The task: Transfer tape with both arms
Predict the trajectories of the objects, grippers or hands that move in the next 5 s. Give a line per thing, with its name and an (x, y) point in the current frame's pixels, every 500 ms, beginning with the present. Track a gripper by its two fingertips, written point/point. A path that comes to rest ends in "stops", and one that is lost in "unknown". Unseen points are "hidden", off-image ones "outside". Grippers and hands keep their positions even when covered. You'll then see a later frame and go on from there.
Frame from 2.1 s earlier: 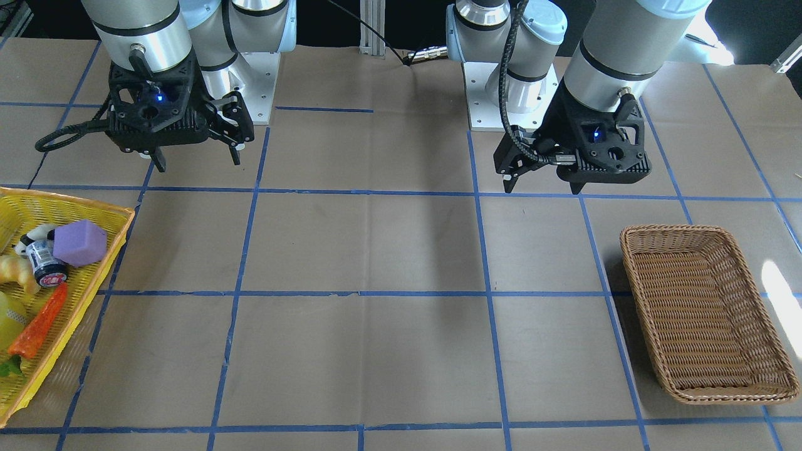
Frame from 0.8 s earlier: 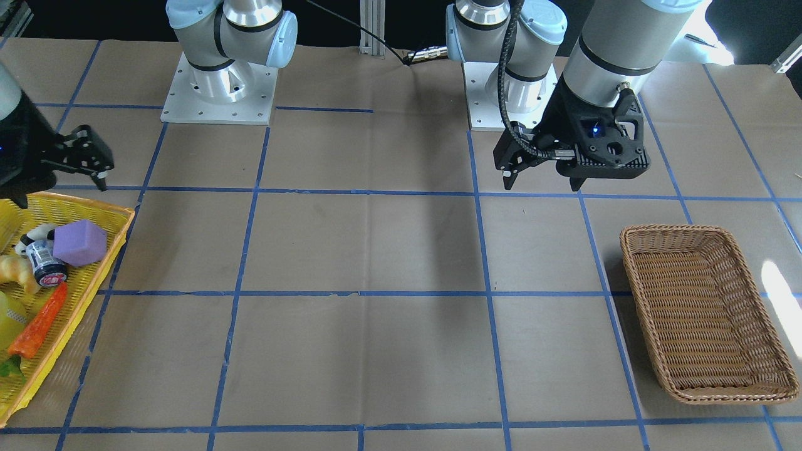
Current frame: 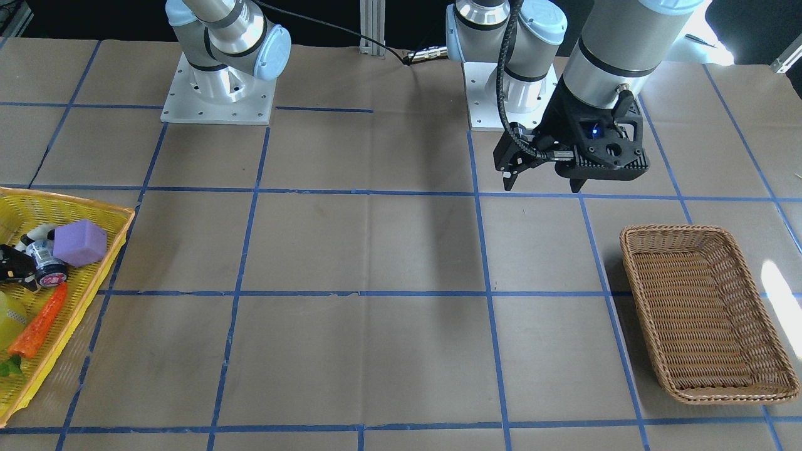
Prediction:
yellow tape roll: (2, 321) (2, 321) (2, 320) (1, 319) (8, 310) (33, 286) (170, 258) (316, 229) (379, 229) (393, 241) (393, 241)
robot's left gripper: (570, 187)/(509, 185) (569, 188)/(509, 186) (569, 188)/(509, 185) (570, 188)/(509, 186) (570, 188)/(510, 186) (571, 188)/(511, 186) (571, 188)/(511, 186) (572, 188)/(511, 186) (571, 188)/(511, 186) (546, 194)/(489, 194) (459, 214)/(409, 215)
robot's right gripper: (32, 287)/outside (21, 299)/outside (17, 297)/outside (18, 298)/(1, 305) (4, 292)/outside (55, 265)/(41, 269) (220, 233)/(207, 236) (363, 209)/(352, 210) (416, 206)/(396, 208) (378, 210)/(327, 216) (289, 183)/(228, 185)

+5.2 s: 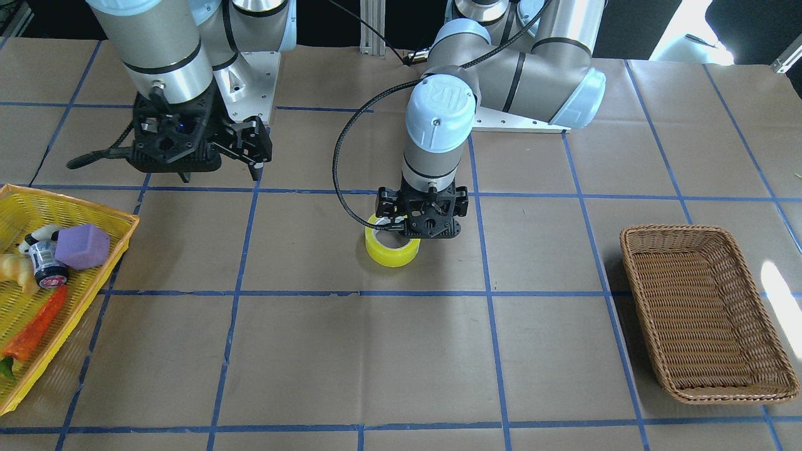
yellow tape roll: (393, 241) (393, 241) (399, 243) (405, 246) (456, 257) (599, 282) (684, 304) (696, 313) (708, 323) (714, 327) (714, 327)
robot's left gripper: (444, 220)/(397, 220) (433, 234)/(391, 233) (426, 238)/(393, 236) (414, 240)/(404, 239) (473, 247)/(463, 248) (623, 278)/(611, 278) (741, 308)/(728, 308) (749, 309)/(723, 307) (713, 276)/(658, 269) (581, 200)/(523, 195) (522, 173)/(466, 168)
robot's right gripper: (256, 175)/(193, 177) (228, 169)/(163, 171) (227, 164)/(162, 167) (235, 163)/(171, 167) (236, 163)/(172, 167) (233, 163)/(169, 167) (234, 163)/(170, 167) (235, 163)/(171, 167) (234, 163)/(170, 167) (213, 165)/(147, 167) (206, 155)/(140, 159)

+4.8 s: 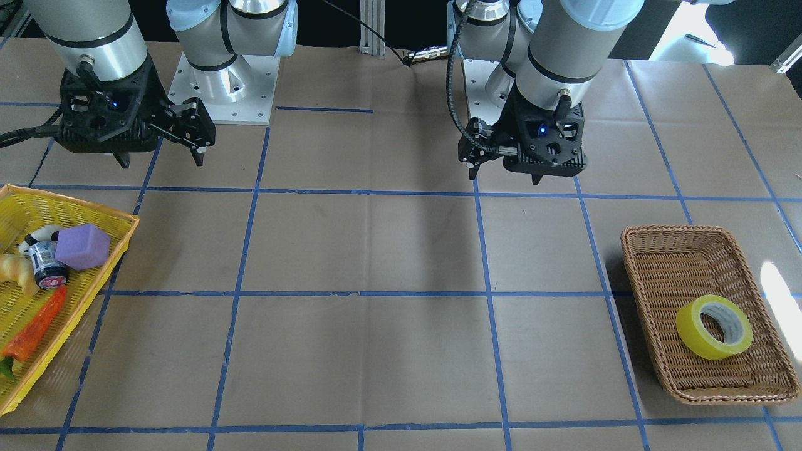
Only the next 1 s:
robot's right gripper: (200, 160)/(133, 162) (216, 153)/(152, 158) (224, 152)/(160, 158)

